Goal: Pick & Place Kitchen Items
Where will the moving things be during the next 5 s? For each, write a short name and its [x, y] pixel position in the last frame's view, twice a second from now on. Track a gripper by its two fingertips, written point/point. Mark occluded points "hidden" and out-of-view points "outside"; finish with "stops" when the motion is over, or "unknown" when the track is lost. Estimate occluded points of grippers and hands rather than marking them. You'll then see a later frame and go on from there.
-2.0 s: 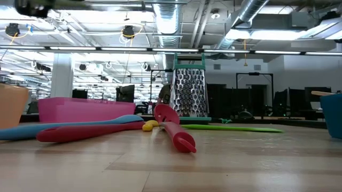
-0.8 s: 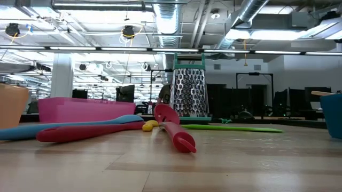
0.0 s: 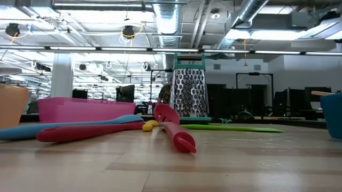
grey spatula with green handle: [6, 71] [7, 56] [2, 64] [4, 83] hidden hidden hidden hidden hidden hidden hidden
robot's right gripper: outside outside outside outside outside outside outside outside outside [219, 33]/[223, 41] [215, 102]/[211, 103]

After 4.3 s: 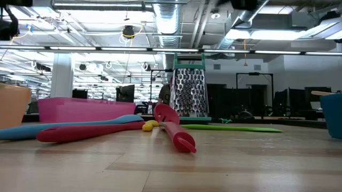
lime green spatula: [231, 129] [231, 129] [231, 129] [231, 129] [230, 121] [229, 113] [224, 119] [219, 127] stops
robot's right gripper: outside/[216, 7] [219, 86]/[216, 89] [201, 110]/[200, 110] [195, 128]/[196, 126] [195, 126]/[196, 127] [193, 106]/[193, 107] [186, 59]/[187, 61] [213, 96]/[212, 98] [208, 121]/[205, 121] [221, 135]/[218, 133] [218, 134]/[218, 134]

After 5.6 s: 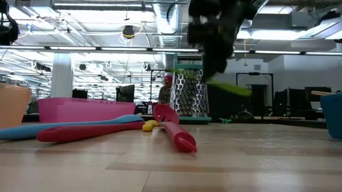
lime green spatula: [213, 83] [213, 4] hidden hidden hidden [316, 23] [330, 56] [339, 76] hidden hidden hidden
robot's right gripper: [203, 82]/[203, 83] outside outside outside outside [336, 11]/[340, 13] outside outside outside outside [301, 29]/[321, 44]

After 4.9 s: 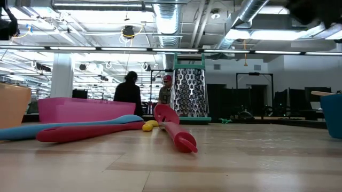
blue silicone spoon: [65, 126] [65, 126] [65, 126] [65, 126] [65, 126] [65, 126] [65, 126] [65, 126] [64, 125] [66, 117] hidden
robot's left gripper: outside [65, 11]/outside [81, 67]/[87, 57] [98, 89]/[106, 81] [100, 109]/[109, 105] [103, 118]/[112, 114] [104, 116]/[116, 110] [97, 121]/[107, 118] [95, 131]/[105, 130] [97, 127]/[97, 127] [123, 56]/[124, 55]
robot's right gripper: [328, 32]/outside [243, 23]/[251, 36] [237, 41]/[241, 48] outside outside outside stops

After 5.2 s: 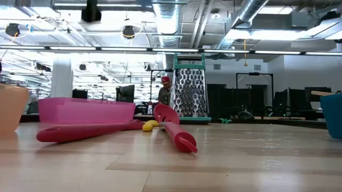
blue silicone spoon: hidden hidden hidden hidden hidden hidden hidden [108, 29] [102, 57] [92, 81] [83, 90]
robot's left gripper: outside outside outside outside outside outside outside [113, 2]/[114, 1] [114, 60]/[115, 60] [102, 79]/[103, 79] [98, 90]/[98, 90]
robot's right gripper: outside outside outside outside outside [284, 30]/[284, 30] [280, 42]/[279, 42] stops

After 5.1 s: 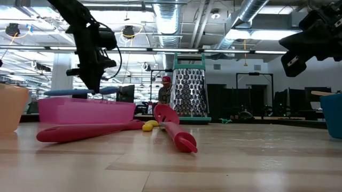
blue silicone spoon: [81, 92] [79, 94] [78, 96] [78, 97] [76, 101] stops
robot's left gripper: [97, 93]/[98, 93] [94, 94]/[94, 94] [93, 100]/[94, 100] [94, 100]/[95, 99] [93, 100]/[96, 99] [103, 74]/[106, 72] [123, 25]/[125, 18] [143, 65]/[151, 54] [144, 100]/[155, 92] [152, 111]/[164, 104] [156, 122]/[163, 118]

